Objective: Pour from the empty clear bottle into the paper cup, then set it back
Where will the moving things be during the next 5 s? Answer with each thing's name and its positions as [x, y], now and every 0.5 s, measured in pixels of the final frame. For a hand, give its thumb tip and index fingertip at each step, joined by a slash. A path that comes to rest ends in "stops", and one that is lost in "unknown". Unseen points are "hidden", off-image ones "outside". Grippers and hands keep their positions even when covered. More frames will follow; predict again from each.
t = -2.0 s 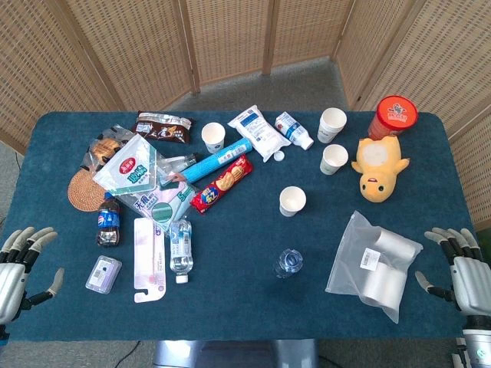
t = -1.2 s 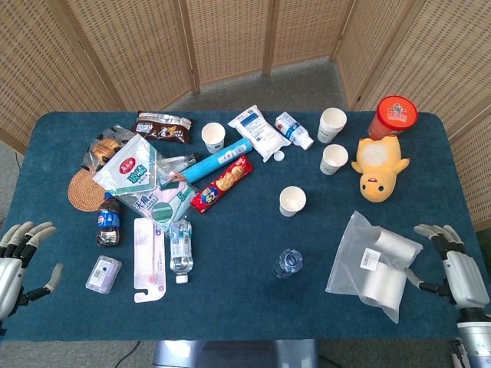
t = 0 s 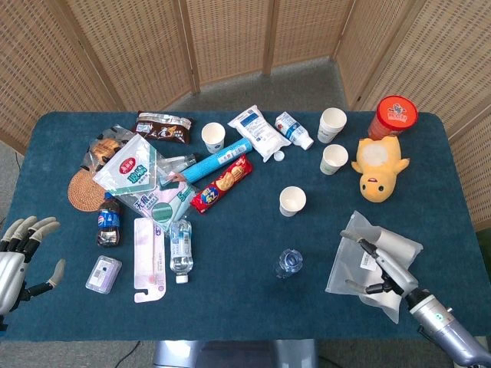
empty clear plastic bottle: [288, 264] [288, 264] [288, 264] [288, 264] [288, 264] [289, 265] [292, 268] [305, 259] [330, 239] [351, 222] [346, 205]
left robot hand: [62, 261]/[58, 224] [55, 261]/[51, 225] [51, 261]/[46, 225] [48, 261]/[42, 225] [44, 261]/[38, 225] [40, 261]/[34, 226] [39, 262]/[32, 226] [41, 260]/[35, 225] [45, 258]/[39, 223] [50, 256]/[45, 220] [50, 255]/[45, 219]
right robot hand: [347, 281]/[341, 233] [321, 289]/[312, 240] [308, 289]/[298, 241] [295, 287]/[285, 240] [288, 284]/[278, 238] [282, 282]/[275, 248] [280, 276]/[278, 262] [292, 265]/[292, 251] [316, 245]/[318, 231] [335, 229]/[338, 214] [331, 215]/[334, 198]

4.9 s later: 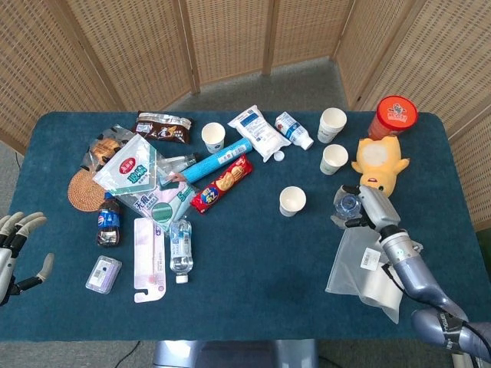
empty clear plastic bottle: [348, 208] [338, 192] [333, 189] [326, 188] [321, 188] [324, 186] [327, 182] [328, 180] [326, 179] [329, 177] [330, 176]
right robot hand: [332, 218]/[335, 202] [326, 203]/[330, 185] [324, 199]/[328, 175] [318, 197]/[321, 171] [311, 199]/[313, 172] [314, 197]/[314, 170] [316, 195]/[315, 168] [317, 193]/[313, 167] stops

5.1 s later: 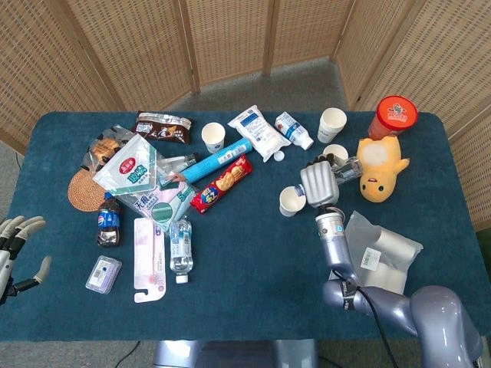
empty clear plastic bottle: [331, 176] [331, 176] [331, 177] [329, 181] [326, 186] [335, 193] [328, 216] [313, 230] [304, 229] [308, 232] [308, 237]
left robot hand: [48, 258]/[44, 223] [48, 258]/[44, 223] [49, 257]/[45, 222] [50, 256]/[46, 222] [52, 256]/[48, 222] [58, 256]/[54, 222] stops
right robot hand: [318, 191]/[313, 166] [318, 191]/[312, 166] [318, 192]/[313, 166] [317, 194]/[315, 168] [316, 198]/[318, 170] [324, 205]/[329, 180] [316, 228]/[321, 205] [299, 240]/[303, 218] [289, 238]/[294, 217] [294, 241]/[298, 223] [293, 246]/[296, 231]

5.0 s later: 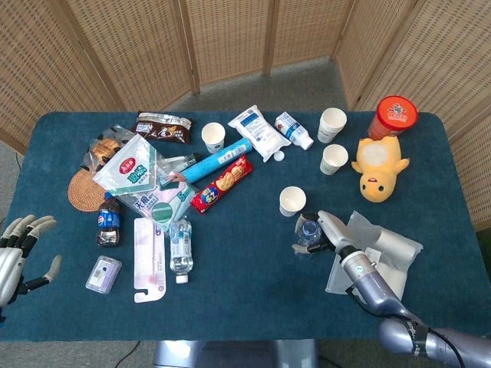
empty clear plastic bottle: [308, 237] [309, 239] [311, 241] [313, 245] stops
left robot hand: [59, 257]/[56, 222] [59, 257]/[55, 222] [60, 256]/[56, 221] [61, 255]/[58, 220] [62, 255]/[59, 220] [62, 255]/[59, 220] [62, 254]/[58, 220] [62, 253]/[58, 218] [58, 256]/[54, 222] [49, 264]/[44, 231] [42, 269]/[36, 235]
right robot hand: [293, 246]/[296, 231] [295, 249]/[296, 232] [297, 252]/[296, 230] [299, 255]/[297, 227] [298, 255]/[298, 217] [300, 250]/[302, 205] [312, 231]/[318, 186] [346, 213]/[354, 172] [385, 214]/[395, 178] [408, 233]/[417, 200] [411, 245]/[418, 212]

